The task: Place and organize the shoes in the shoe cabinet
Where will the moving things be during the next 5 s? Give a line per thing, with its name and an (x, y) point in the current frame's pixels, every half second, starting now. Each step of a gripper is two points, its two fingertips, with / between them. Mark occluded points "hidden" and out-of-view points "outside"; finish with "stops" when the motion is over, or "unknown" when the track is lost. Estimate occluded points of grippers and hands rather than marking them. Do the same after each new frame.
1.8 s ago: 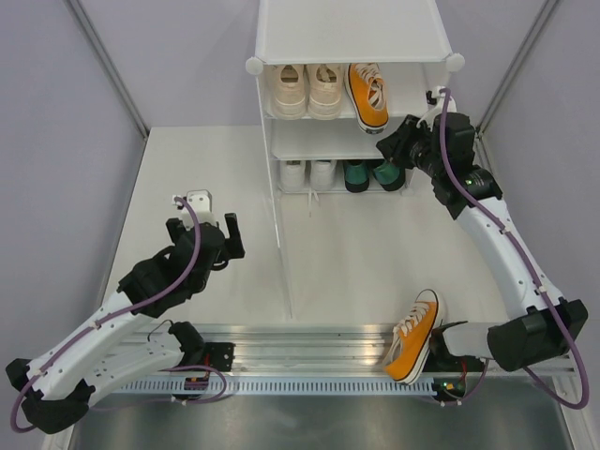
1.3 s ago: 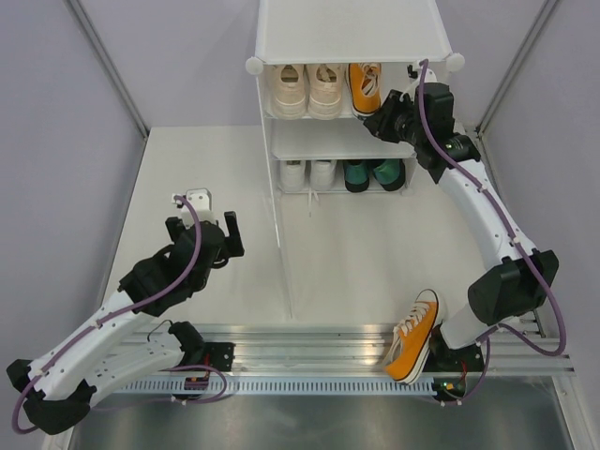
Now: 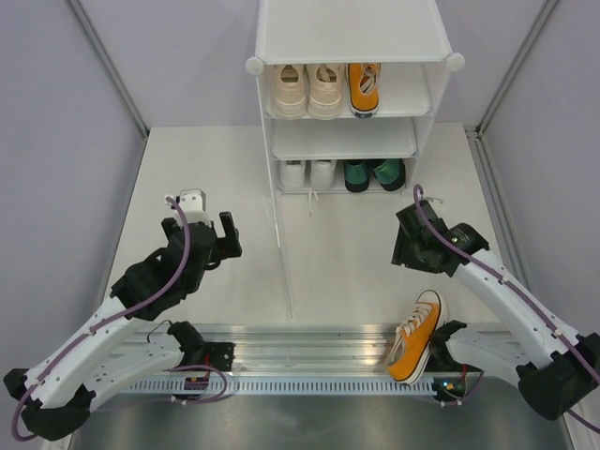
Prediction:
orange sneaker: (417, 337) (417, 337) (417, 337) (413, 331) (400, 311) (387, 291) (375, 278) (367, 270) (367, 270) (367, 265) (370, 236)
robot's right gripper: (397, 259)/(418, 264) (409, 291)/(432, 295) (410, 301)/(429, 303) (408, 305)/(426, 305) (419, 307)/(419, 307) (394, 267)/(394, 267) (360, 239)/(364, 238) (355, 250)/(384, 249) (355, 277)/(383, 277) (362, 281)/(380, 280) (356, 244)/(375, 243)

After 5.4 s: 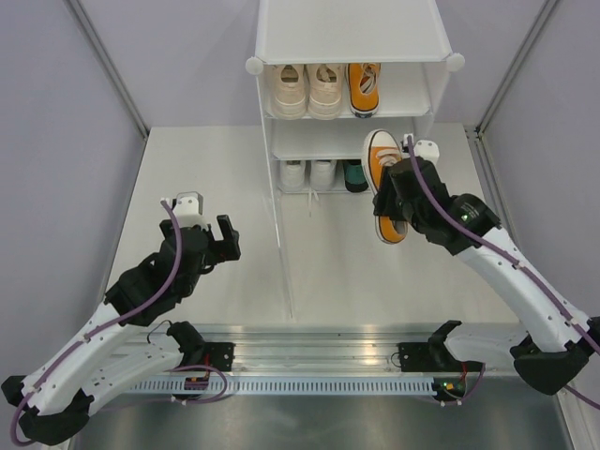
orange sneaker: (363, 76) (363, 76) (363, 76) (363, 76) (363, 76) (364, 75) (364, 74) (364, 73) (363, 87) (363, 121) (363, 121)
orange sneaker: (385, 187) (399, 141) (407, 107) (404, 100) (403, 91) (402, 87) (401, 87) (401, 86) (398, 108) (392, 151) (392, 151)
beige sneaker: (288, 78) (288, 78) (288, 78) (288, 78) (288, 78) (288, 77) (288, 76) (289, 76) (290, 89) (293, 123) (293, 123)
beige sneaker: (324, 78) (324, 78) (324, 78) (324, 78) (324, 78) (324, 77) (325, 76) (325, 76) (326, 89) (327, 120) (327, 120)
white shelf panel: (347, 82) (347, 82) (347, 82) (347, 82) (347, 82) (347, 82) (347, 81) (348, 81) (346, 95) (342, 132) (342, 132)
robot's right gripper: (378, 200)/(400, 201) (398, 144)/(420, 147) (400, 119)/(422, 122) (399, 112)/(420, 115) (399, 97)/(420, 100) (398, 92)/(419, 96) (396, 92)/(417, 96) (395, 91)/(420, 96) (394, 88)/(425, 94) (396, 89)/(429, 95) (403, 161)/(430, 167)

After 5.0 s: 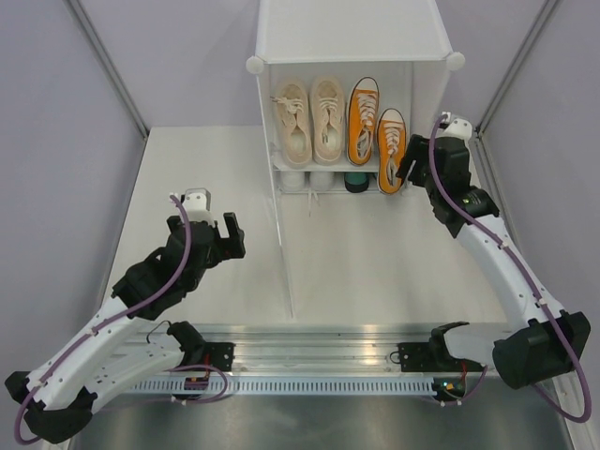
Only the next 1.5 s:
robot's left gripper: (206, 234)/(241, 232) (201, 233)/(236, 230) (184, 233)/(220, 226) (187, 233)/(223, 226)
robot's right gripper: (403, 161)/(430, 167) (394, 203)/(420, 210) (406, 208)/(433, 217) (413, 216)/(442, 227)

